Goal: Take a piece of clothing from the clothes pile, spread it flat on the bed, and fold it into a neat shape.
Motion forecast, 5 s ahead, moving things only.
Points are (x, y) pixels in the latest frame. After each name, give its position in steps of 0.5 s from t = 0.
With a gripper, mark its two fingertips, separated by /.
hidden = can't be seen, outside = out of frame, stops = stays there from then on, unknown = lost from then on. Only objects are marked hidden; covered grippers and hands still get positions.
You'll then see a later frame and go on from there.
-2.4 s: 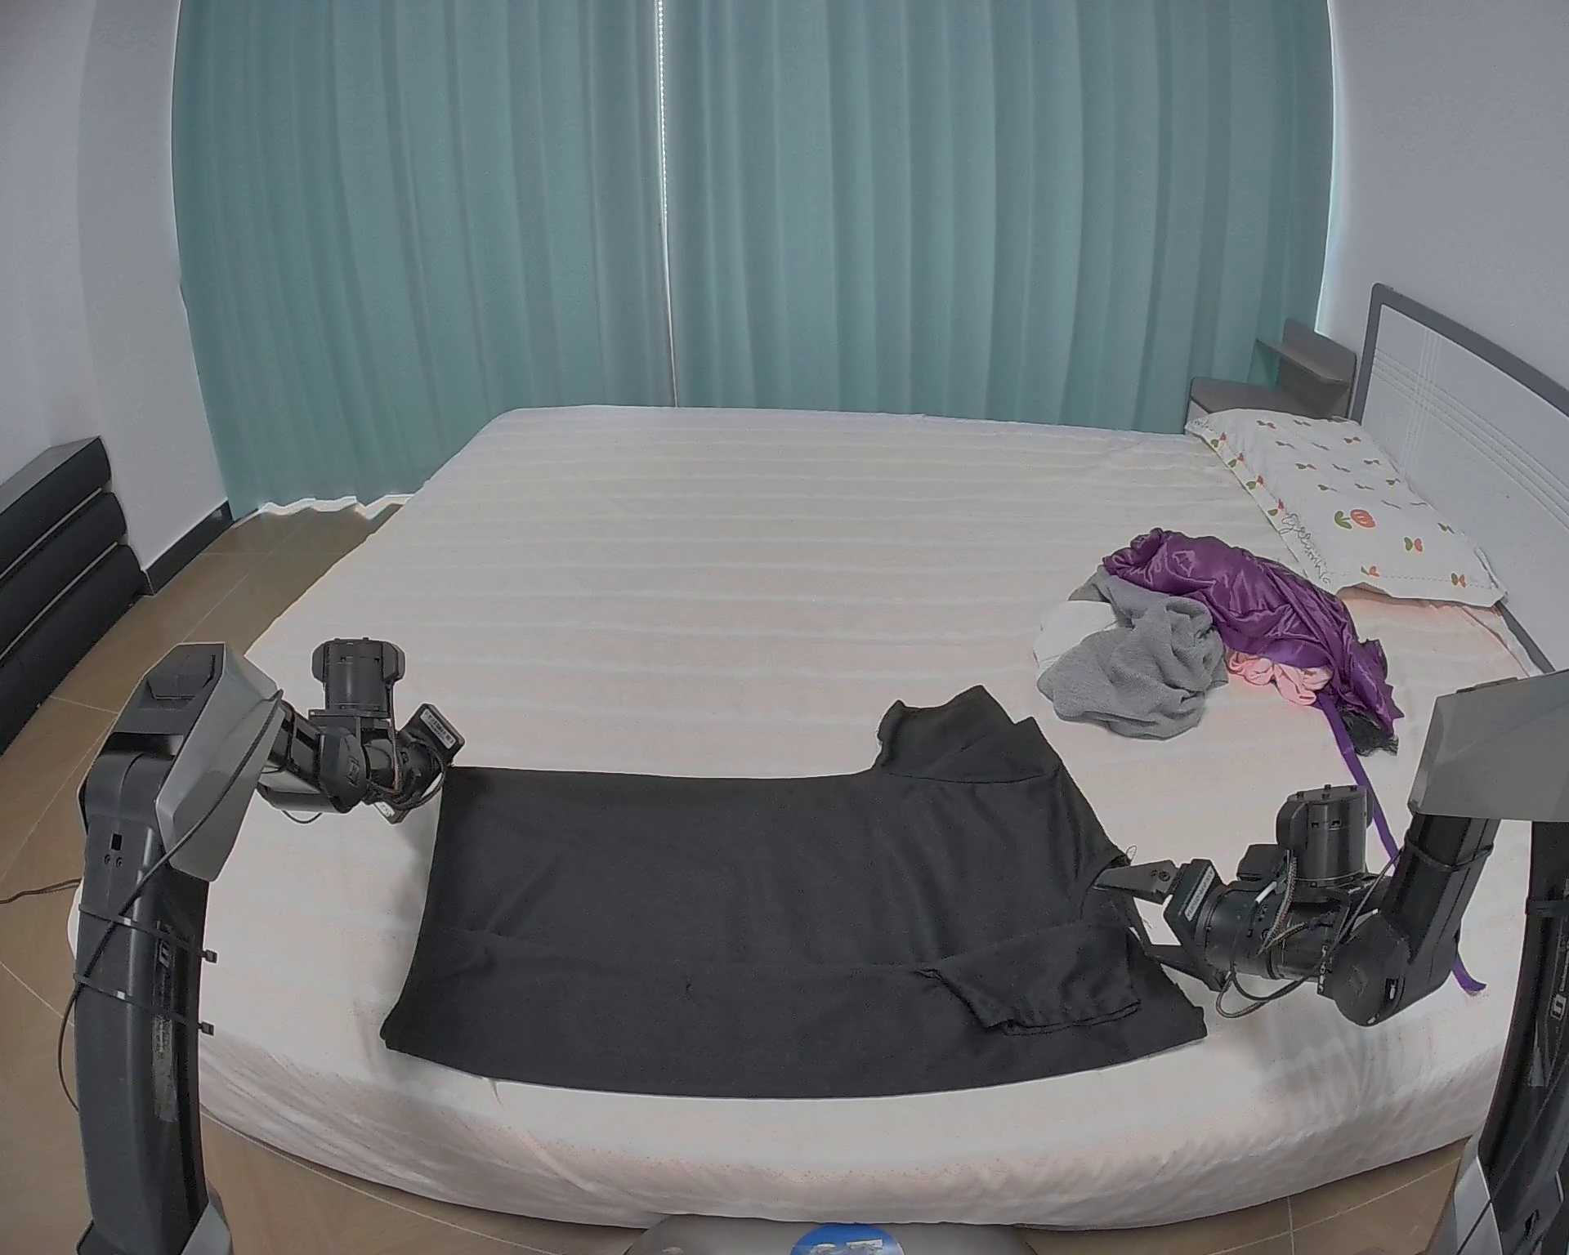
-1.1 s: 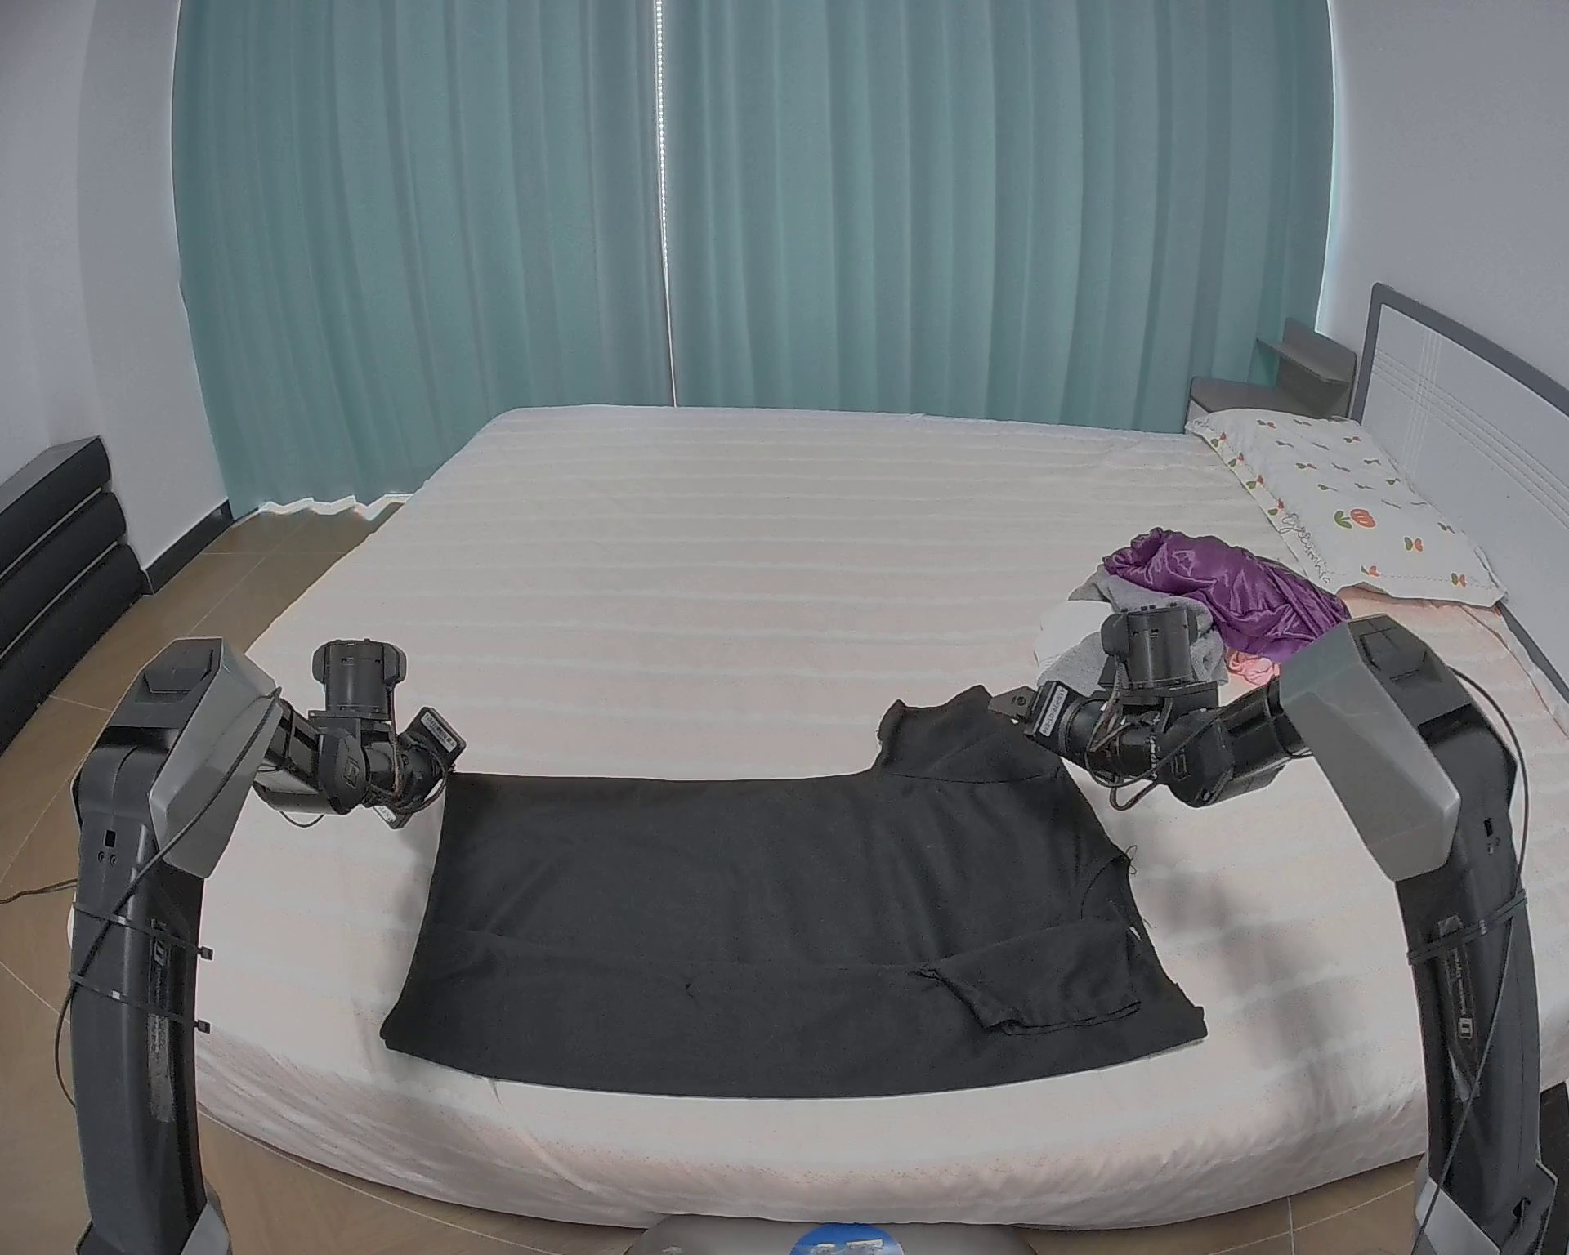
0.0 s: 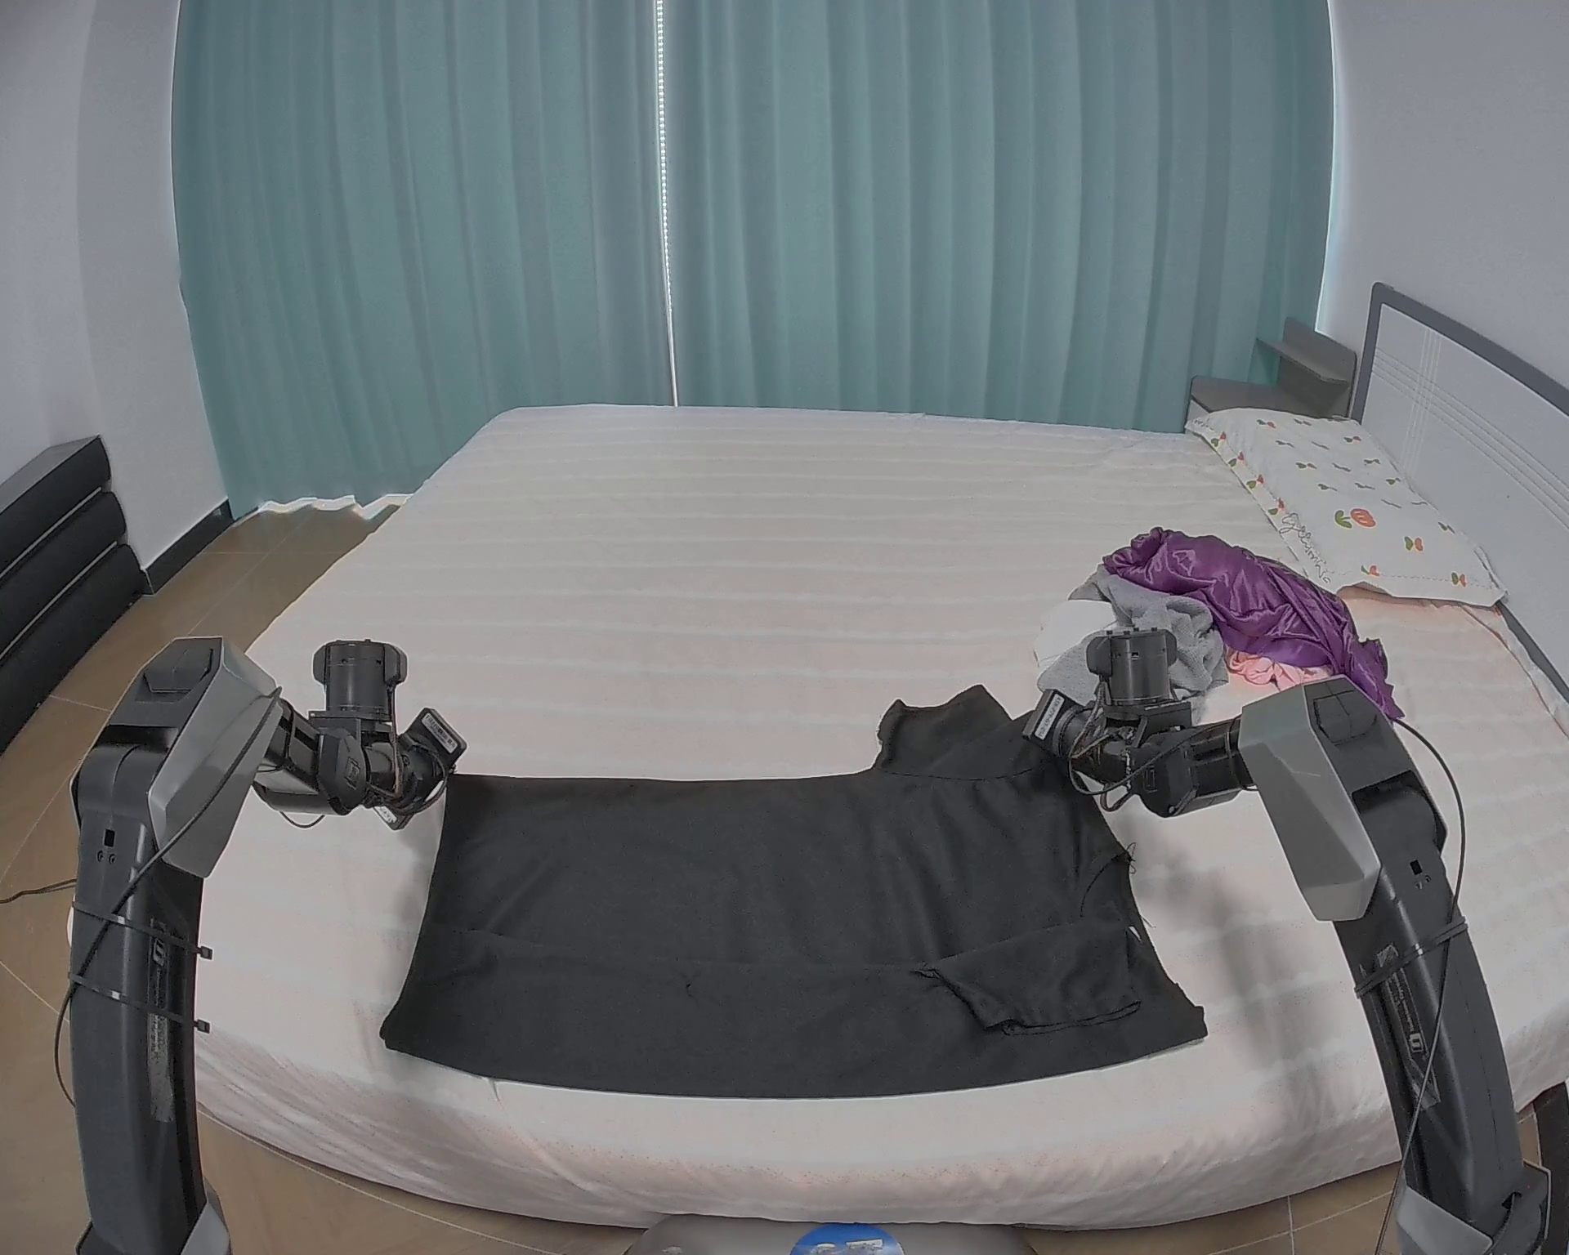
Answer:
robot's left gripper: (446, 768)/(450, 764) (442, 760)/(445, 756) (432, 749)/(435, 745) (418, 734)/(421, 730) (445, 732)/(451, 724) (460, 793)/(519, 729) (478, 798)/(519, 755) (470, 766)/(473, 762) (438, 729)/(441, 724) (435, 741)/(437, 737) (426, 726)/(429, 721)
robot's right gripper: (1041, 730)/(1044, 732) (1053, 727)/(1057, 730) (1081, 714)/(1084, 717) (1097, 708)/(1101, 712) (1087, 727)/(1090, 730) (1080, 736)/(1083, 739) (1079, 736)/(1083, 739) (1081, 729)/(1084, 732) (1072, 698)/(1075, 701) (1073, 717)/(1076, 720) (1097, 709)/(1100, 712)

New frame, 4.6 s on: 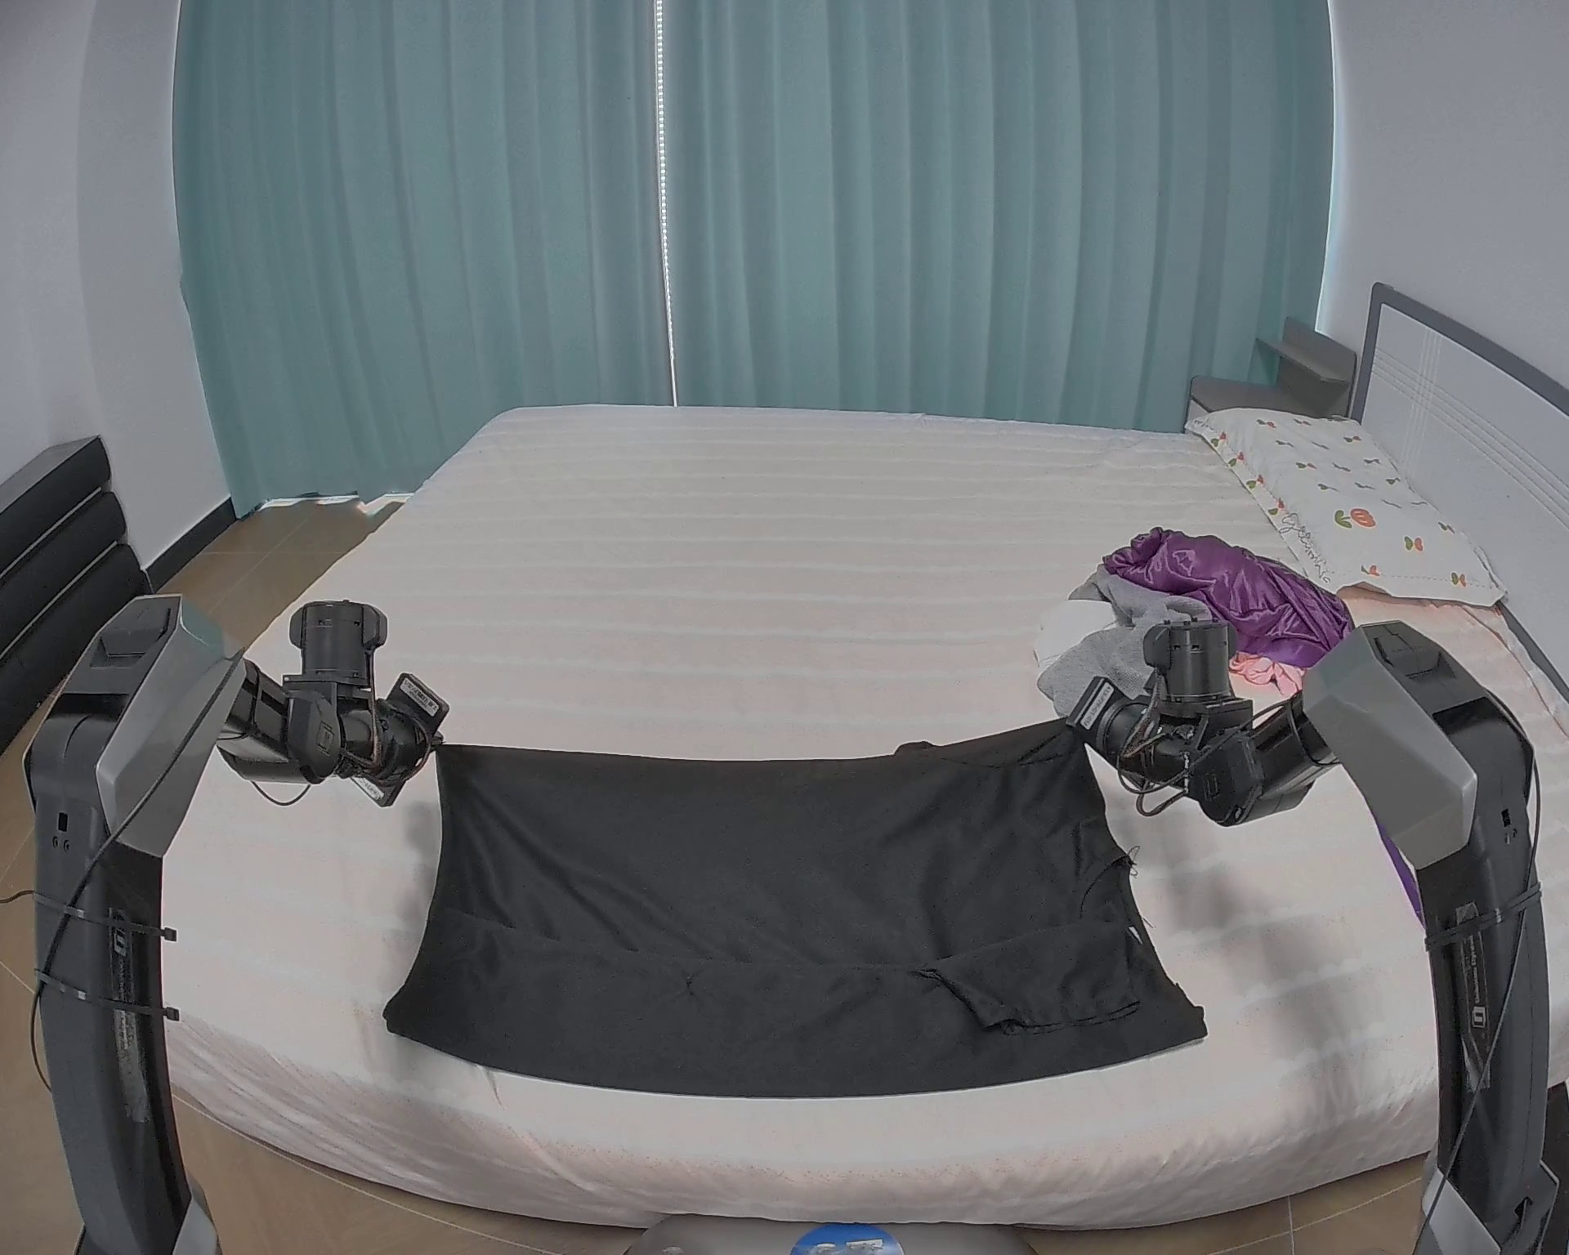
black T-shirt: (802, 909) (799, 897) (804, 904) (803, 929) (802, 948) (804, 957) stops
robot's left gripper: (433, 741)/(436, 737) (427, 718)/(430, 713) (433, 734)/(435, 730) (430, 770)/(433, 766) (421, 810)/(424, 806) (413, 850)/(416, 845) (418, 894)/(426, 886) (392, 899)/(455, 824) (423, 859)/(493, 797) (442, 846)/(446, 842) (425, 842)/(428, 838)
robot's right gripper: (1078, 723)/(1082, 726) (1099, 703)/(1102, 707) (1095, 711)/(1098, 714) (1104, 762)/(1107, 765) (1121, 807)/(1125, 810) (1144, 851)/(1148, 854) (1127, 901)/(1130, 904) (1092, 830)/(1160, 880) (1095, 805)/(1152, 867) (1090, 818)/(1147, 878) (1085, 824)/(1144, 884)

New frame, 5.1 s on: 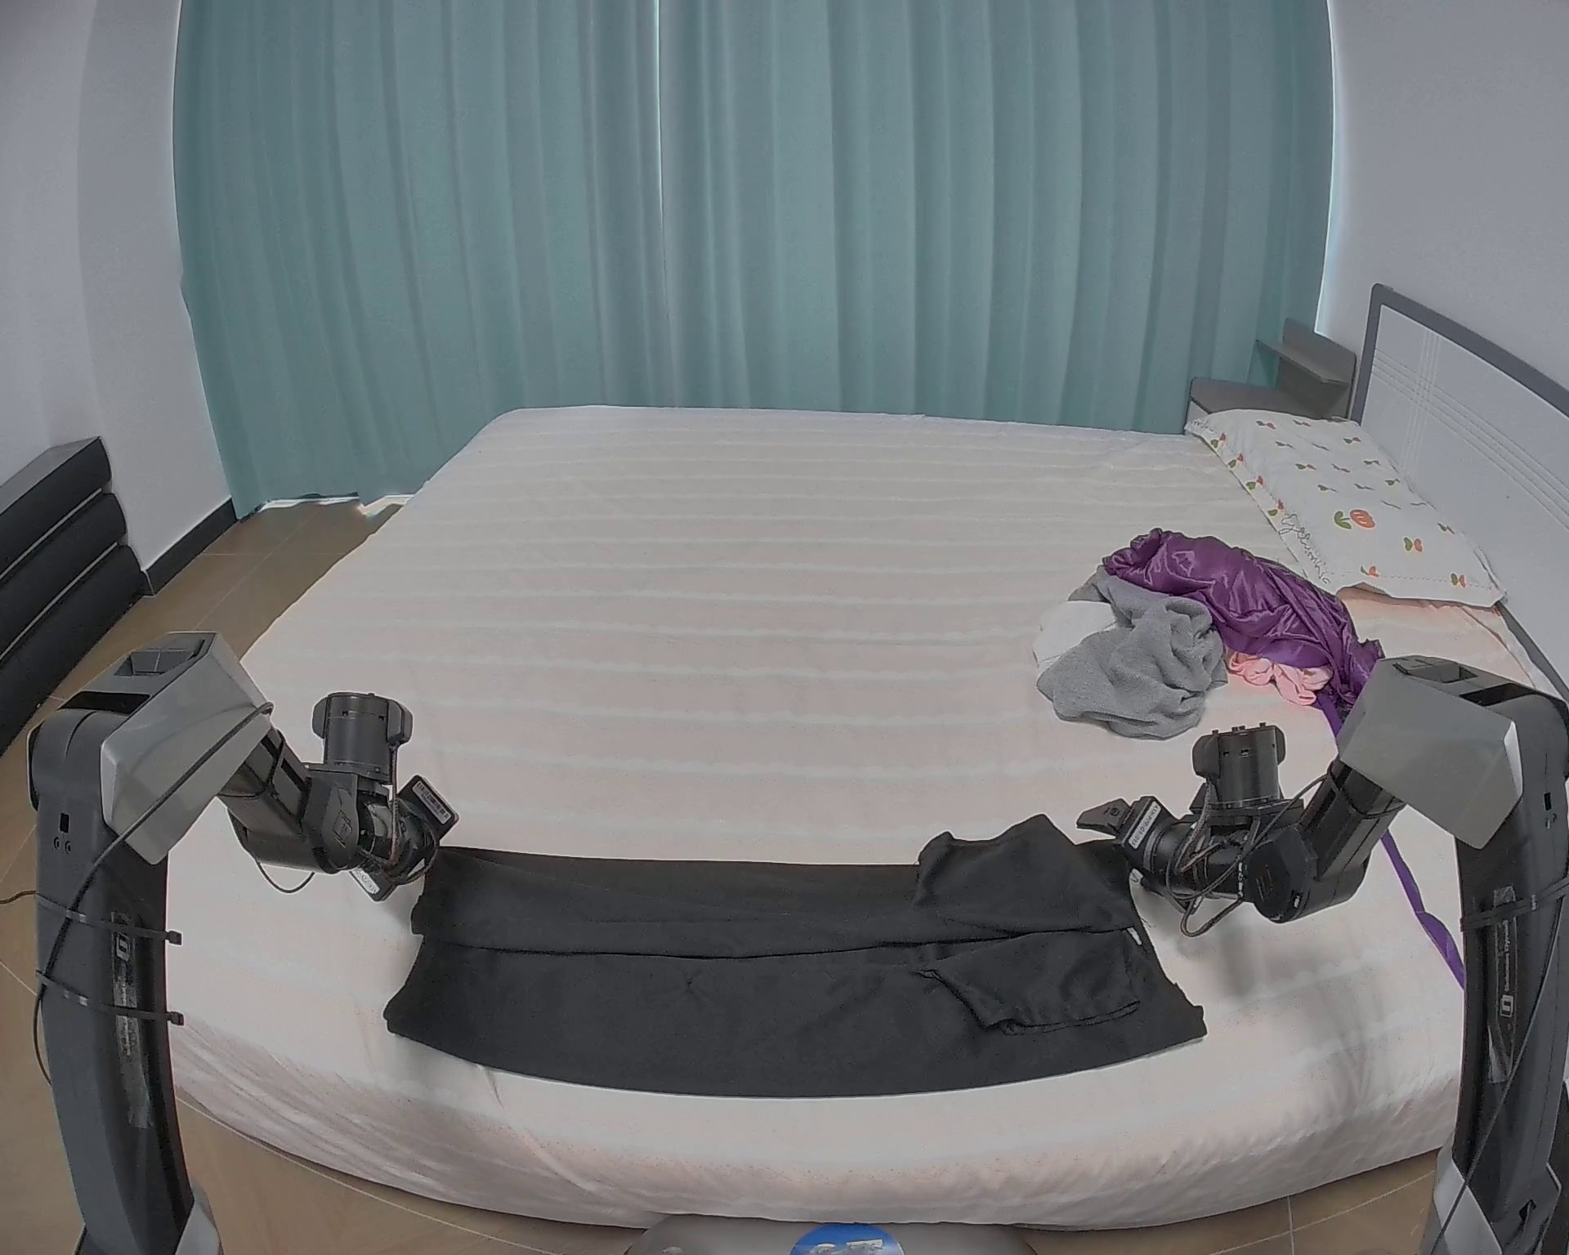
black T-shirt: (802, 961) (802, 961) (802, 958) (804, 956) (804, 958) (804, 954) (803, 929) (801, 906) stops
robot's left gripper: (424, 841)/(428, 838) (426, 842)/(429, 839) (427, 829)/(431, 826) (430, 823)/(434, 819) (402, 866)/(462, 797) (384, 917)/(443, 838) (382, 976)/(445, 898) (395, 981)/(466, 914) (415, 967)/(420, 964) stops
robot's right gripper: (1084, 823)/(1144, 881) (1111, 851)/(1117, 856) (1127, 838)/(1132, 843) (1131, 834)/(1136, 839) (1117, 800)/(1170, 868) (1135, 845)/(1183, 924) (1128, 885)/(1176, 965) (1125, 893)/(1173, 972) (1109, 918)/(1167, 991) (1103, 932)/(1167, 997) (1151, 963)/(1155, 967)

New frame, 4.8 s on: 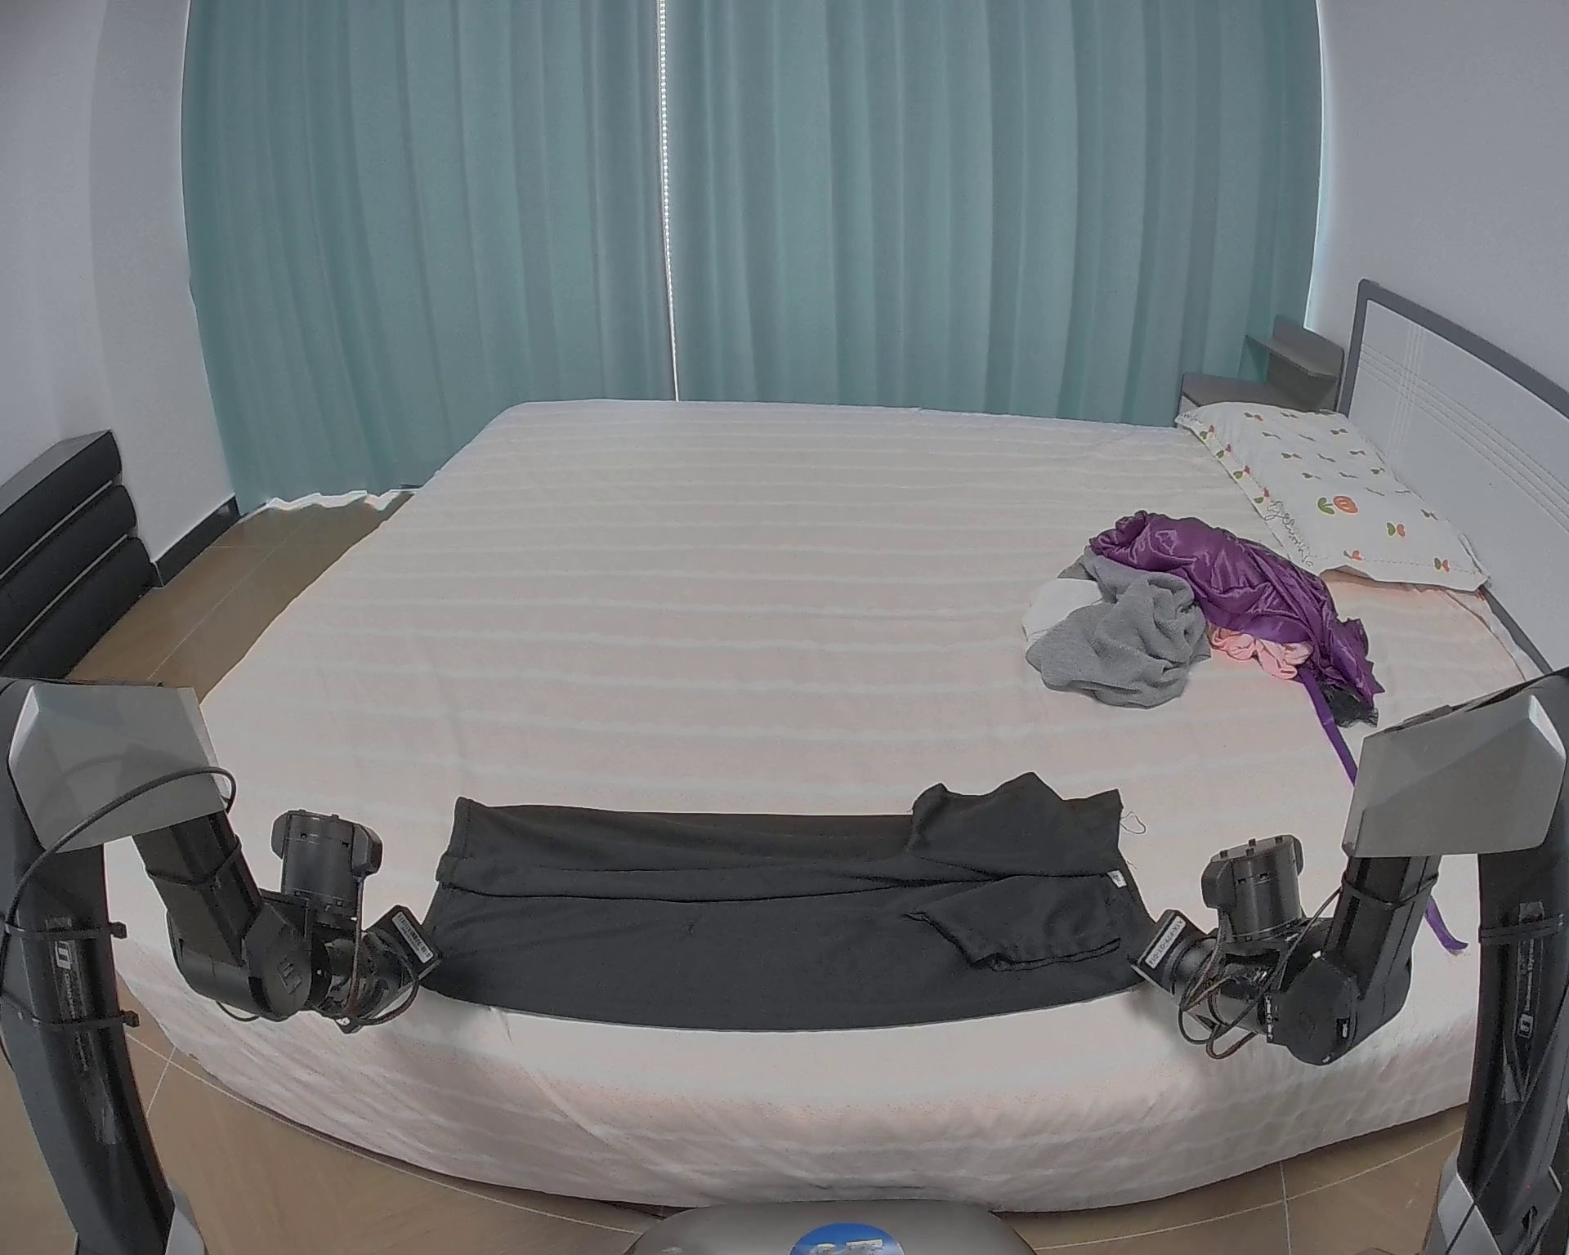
black T-shirt: (799, 904) (799, 900) (804, 909) (806, 916) (807, 917) (807, 941) (807, 962) stops
robot's left gripper: (410, 970)/(415, 966) (404, 956)/(409, 951) (398, 967)/(403, 963) (367, 997)/(441, 937) (366, 939)/(425, 857) (364, 926)/(422, 843) (378, 931)/(435, 848) (381, 903)/(438, 820) (424, 842)/(493, 776) (435, 884)/(511, 835) (436, 904)/(509, 863)
robot's right gripper: (1137, 951)/(1160, 971) (1166, 960)/(1170, 964) (1177, 986)/(1181, 989) (1148, 947)/(1222, 1000) (1188, 874)/(1251, 940) (1180, 882)/(1243, 947) (1176, 887)/(1237, 953) (1168, 884)/(1225, 954) (1161, 882)/(1214, 957) (1153, 891)/(1206, 965) (1150, 897)/(1203, 970)

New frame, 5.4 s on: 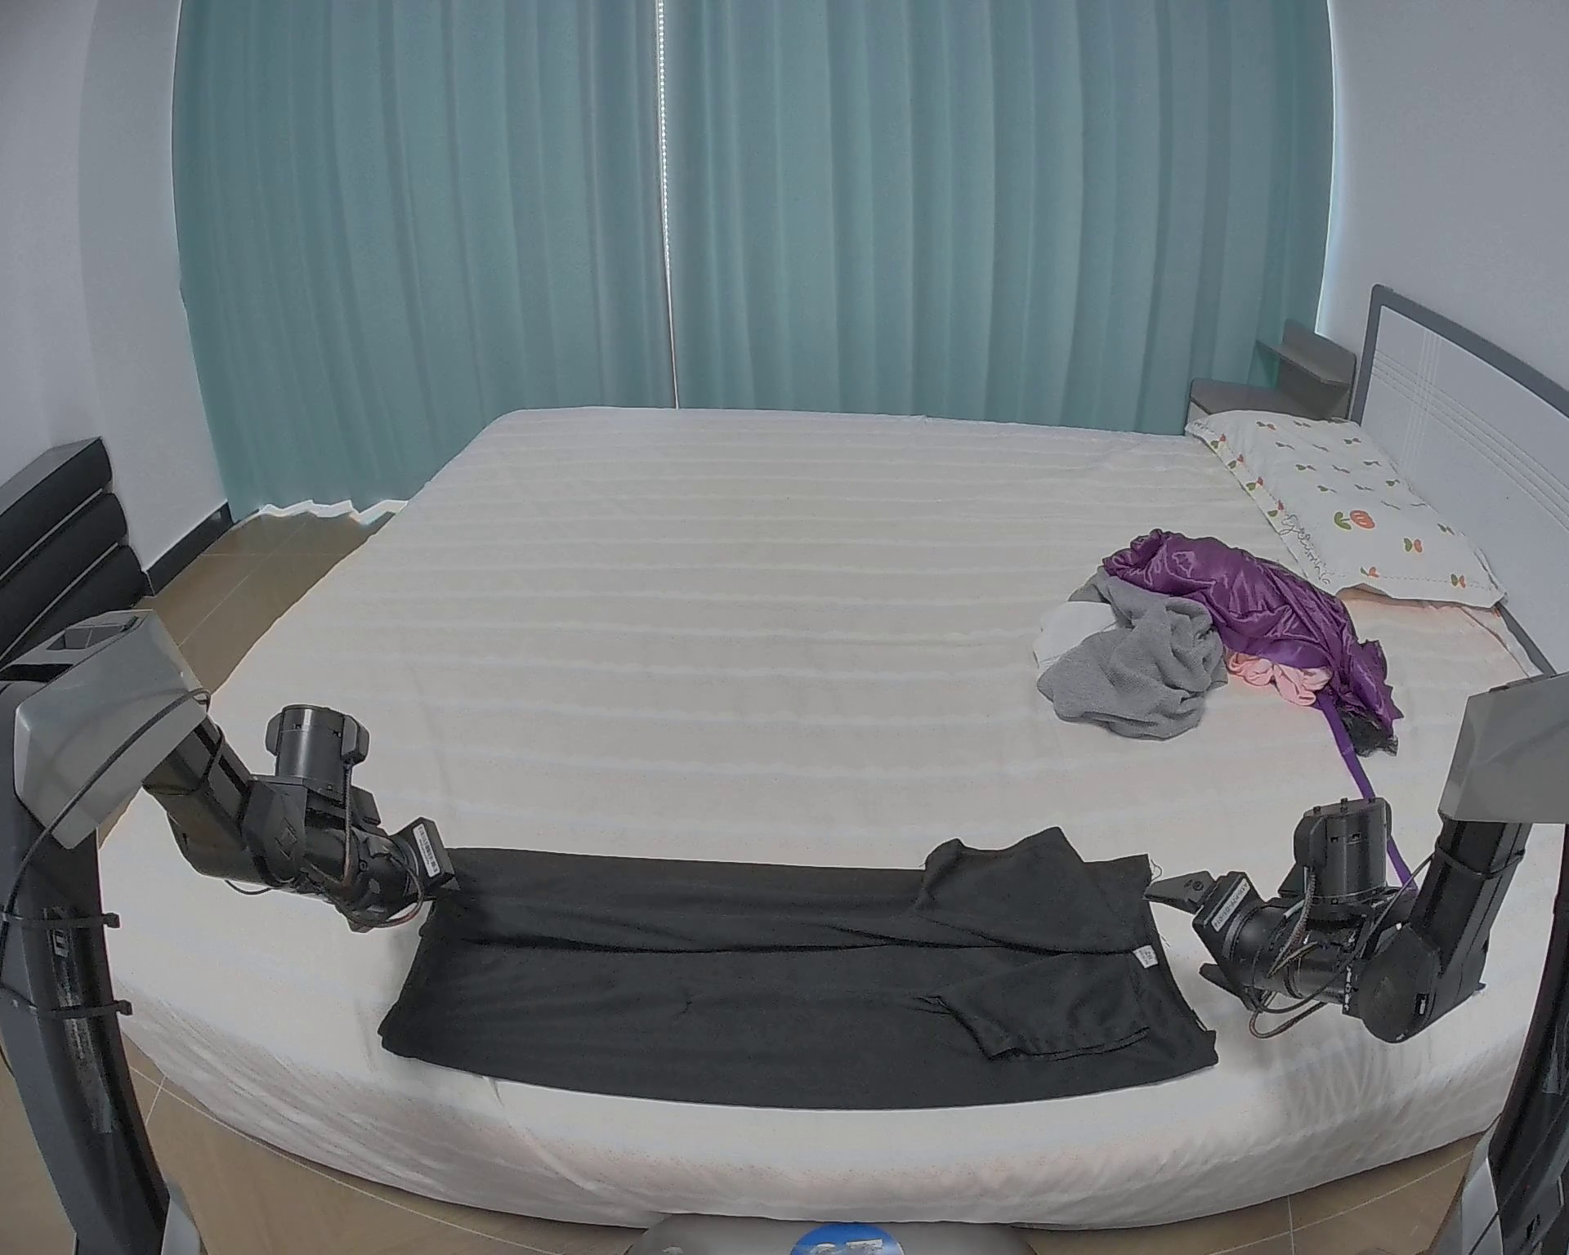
robot's left gripper: (452, 888)/(456, 885) (448, 877)/(453, 874) (452, 874)/(457, 871) (454, 874)/(459, 871) (453, 873)/(458, 870) (448, 801)/(452, 797) (442, 799)/(446, 796) (442, 899)/(448, 898) (400, 911)/(486, 889) (420, 847)/(496, 798) (451, 852)/(472, 841)
robot's right gripper: (1153, 894)/(1205, 968) (1146, 877)/(1198, 952) (1094, 871)/(1158, 942) (1069, 880)/(1138, 944) (1111, 907)/(1114, 910) (1126, 799)/(1130, 803) (1141, 832)/(1145, 836) (1141, 913)/(1145, 916) (1106, 886)/(1169, 945) (1131, 836)/(1183, 916) (1133, 846)/(1183, 925)

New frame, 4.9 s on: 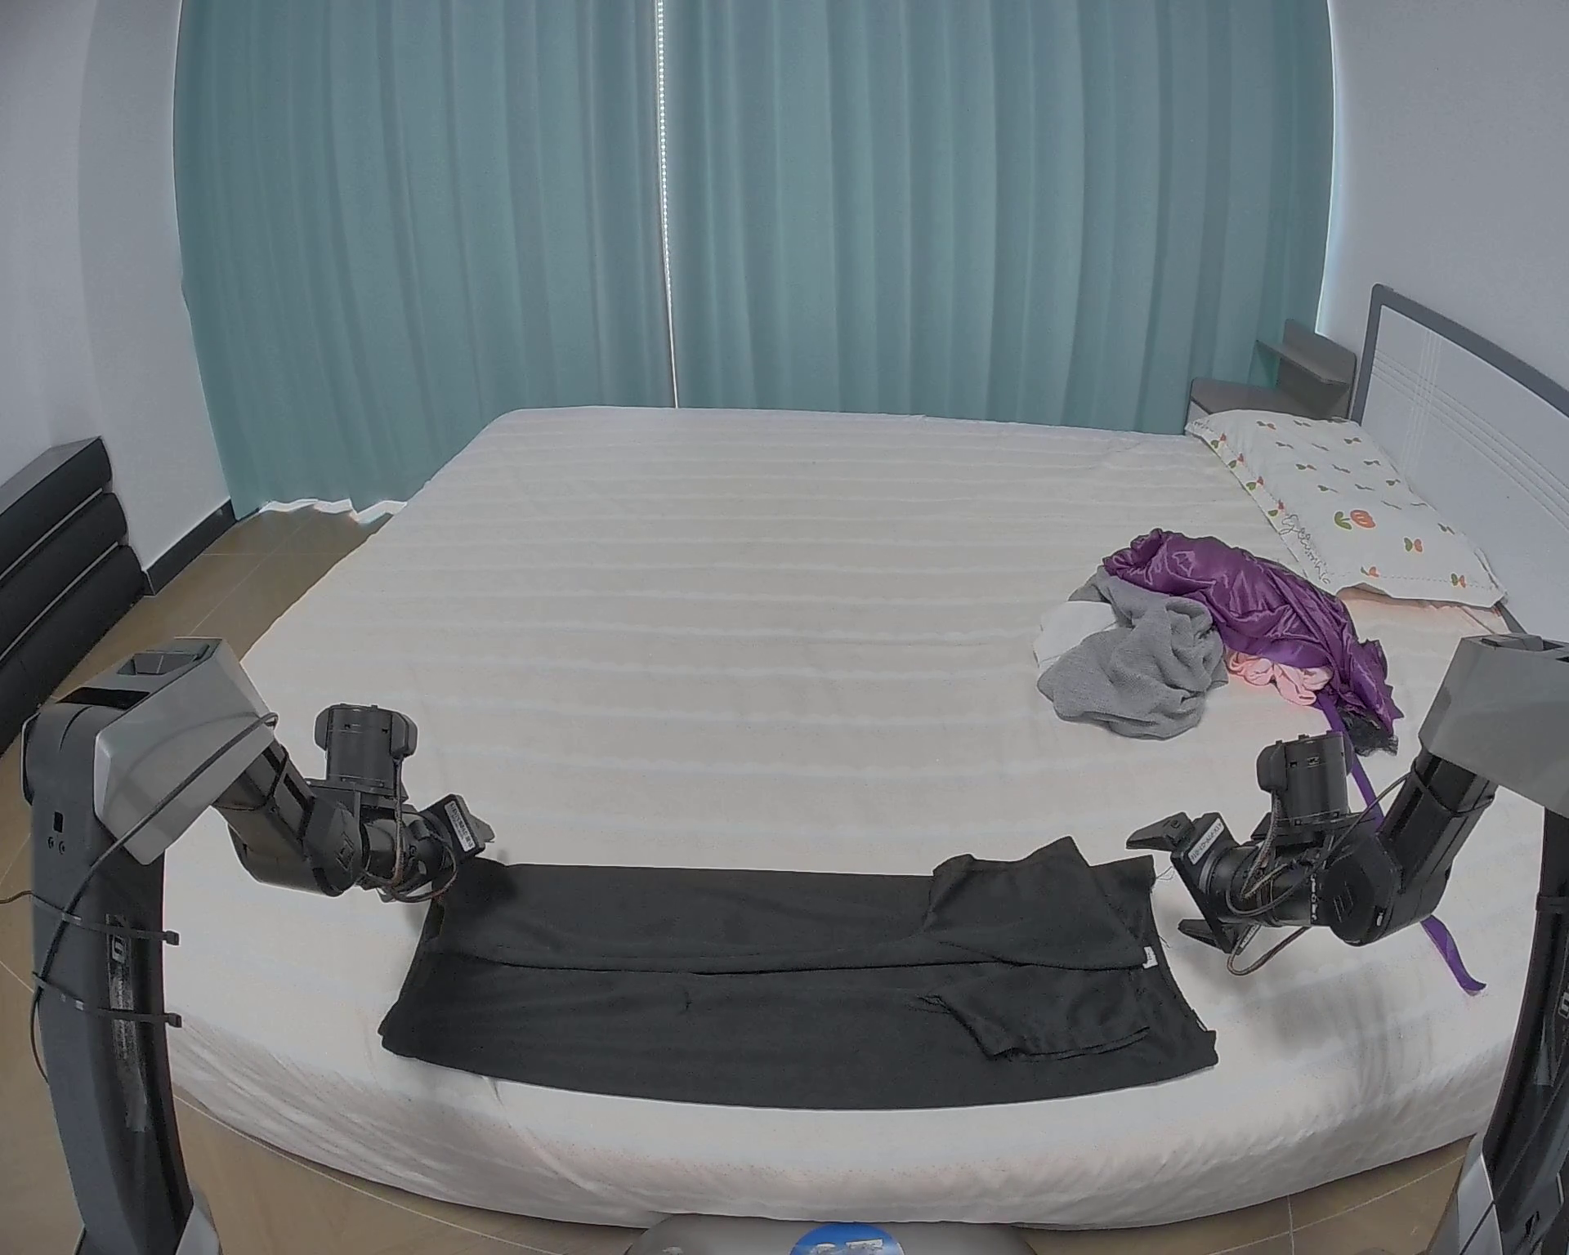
robot's left gripper: (438, 860)/(488, 832) (452, 843)/(456, 840) (415, 868)/(485, 813) (408, 857)/(473, 795) (403, 858)/(468, 796) (410, 874)/(475, 809) (409, 910)/(479, 848) (419, 908)/(497, 861) (418, 920)/(501, 887) (411, 927)/(497, 903) (411, 938)/(498, 917)
robot's right gripper: (1133, 845)/(1183, 924) (1128, 833)/(1178, 912) (1057, 844)/(1132, 887) (1077, 897)/(1108, 911) (1112, 910)/(1117, 912) (1088, 896)/(1156, 937) (1132, 863)/(1179, 945) (1137, 891)/(1180, 974) stops

